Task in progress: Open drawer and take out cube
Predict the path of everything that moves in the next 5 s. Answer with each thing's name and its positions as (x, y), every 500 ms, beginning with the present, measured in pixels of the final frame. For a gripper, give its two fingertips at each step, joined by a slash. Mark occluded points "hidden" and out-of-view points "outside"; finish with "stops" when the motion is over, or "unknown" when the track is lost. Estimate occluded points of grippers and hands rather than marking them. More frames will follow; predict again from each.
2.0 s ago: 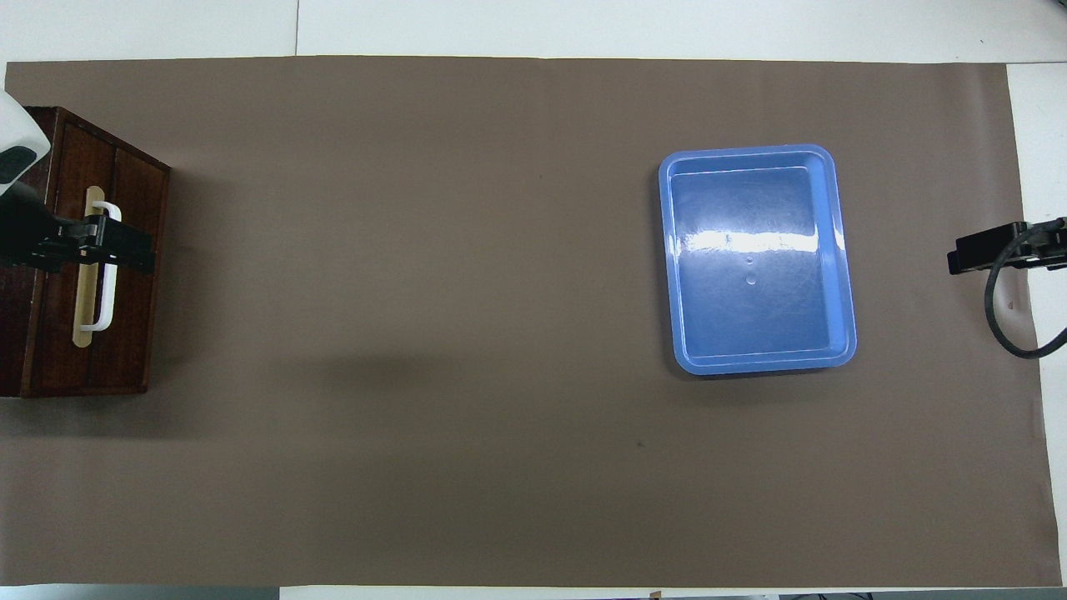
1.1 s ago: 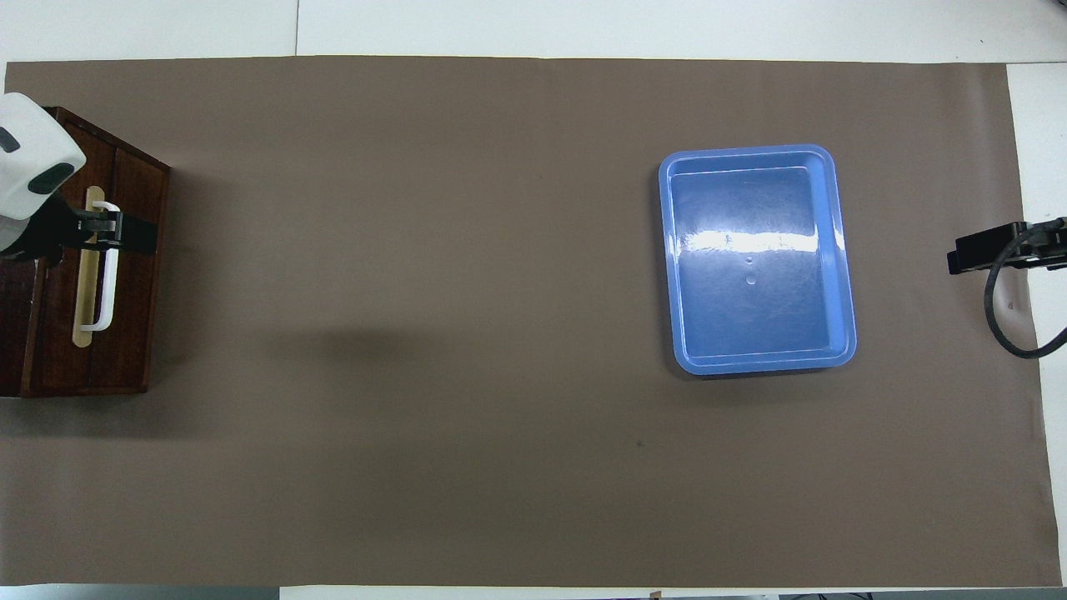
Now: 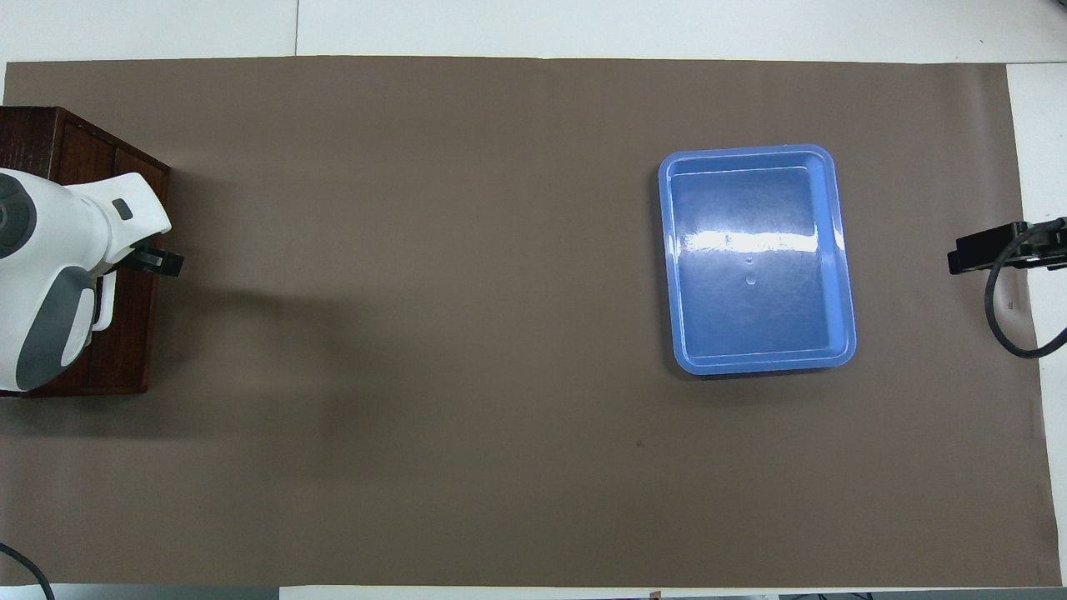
wooden drawer with white handle: (75, 257) (87, 258) (121, 260) stops
yellow cube: hidden hidden (116, 279) (120, 280) (120, 280) (120, 280) (120, 280) (120, 280) (83, 254) (226, 249) (369, 296)
robot's left gripper: (161, 258)/(85, 237) (213, 262)/(140, 249) (281, 266)/(210, 256) (281, 264)/(210, 259) (205, 207)/(128, 238) (80, 207)/(44, 277) (87, 229)/(86, 300) (102, 243)/(106, 306) (72, 235)/(72, 277) (202, 225)/(208, 270) (348, 281)/(361, 323)
robot's right gripper: (1049, 258)/(957, 262) (1057, 259)/(965, 262) (1057, 259)/(964, 262) (1062, 260)/(970, 262) outside/(980, 262) (1059, 269)/(968, 271) (1034, 292)/(946, 284) (934, 327)/(859, 284) (821, 346)/(768, 277) (651, 352)/(622, 272) (561, 365)/(537, 287)

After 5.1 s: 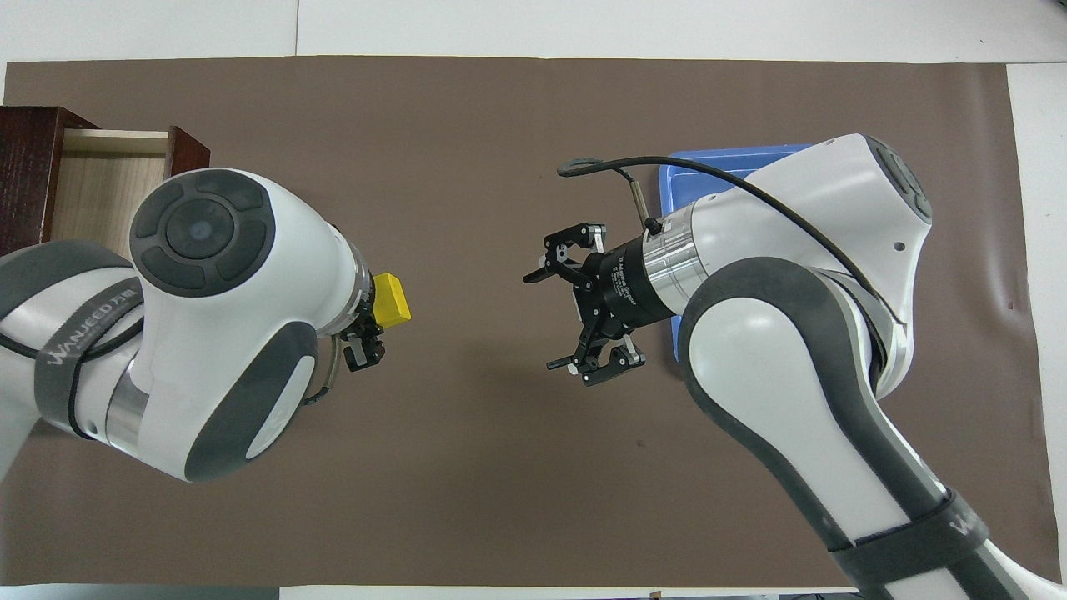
yellow cube: (383, 302) (446, 320) (469, 325) (482, 328) (477, 325) (473, 324) (472, 323) (473, 322) (488, 309) (582, 244) (685, 217)
robot's left gripper: (357, 284)/(370, 326) (418, 305)/(433, 347) (444, 309)/(459, 351) (456, 312)/(471, 354) (452, 310)/(467, 351) (447, 308)/(463, 349) (446, 309)/(463, 350) (446, 307)/(464, 352) (351, 254)/(371, 326) (231, 225)/(225, 293) (143, 203)/(132, 270)
robot's right gripper: (554, 362)/(532, 284) (523, 356)/(505, 281) (495, 352)/(471, 282) (487, 361)/(455, 292) (496, 359)/(463, 292) (497, 358)/(465, 291) (485, 345)/(466, 305) (486, 344)/(467, 304) (496, 335)/(478, 294) (592, 265)/(581, 223) (696, 238)/(691, 198)

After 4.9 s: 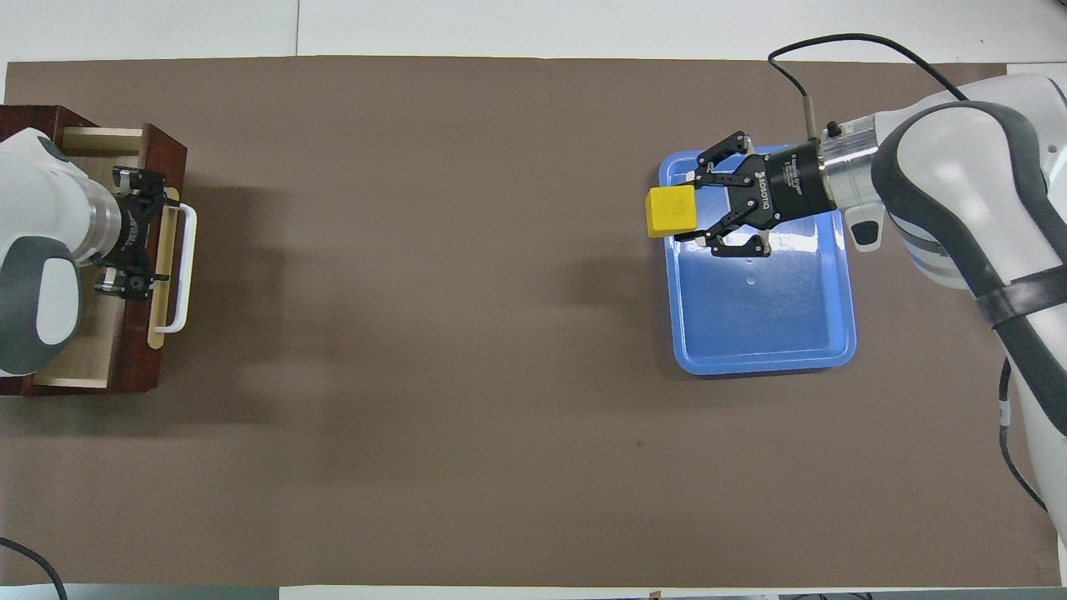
wooden drawer with white handle: (110, 258) (75, 257) stops
yellow cube: (672, 210) (744, 249) (767, 277) (757, 277) stops
robot's left gripper: (163, 203)/(155, 270) (92, 207)/(79, 274) (124, 223)/(78, 288) (153, 279)/(69, 319) (159, 261)/(71, 276) (162, 280)/(72, 290) (169, 281)/(80, 284) (161, 278)/(72, 280) (151, 278)/(61, 281) stops
robot's right gripper: (678, 236)/(672, 195) (745, 272)/(739, 234) (767, 295)/(761, 259) (758, 293)/(753, 258) (753, 296)/(749, 262) (764, 311)/(753, 254) (779, 291)/(765, 229) (828, 282)/(803, 210) (909, 274)/(840, 228) (1014, 243)/(923, 252) (1044, 256)/(952, 269)

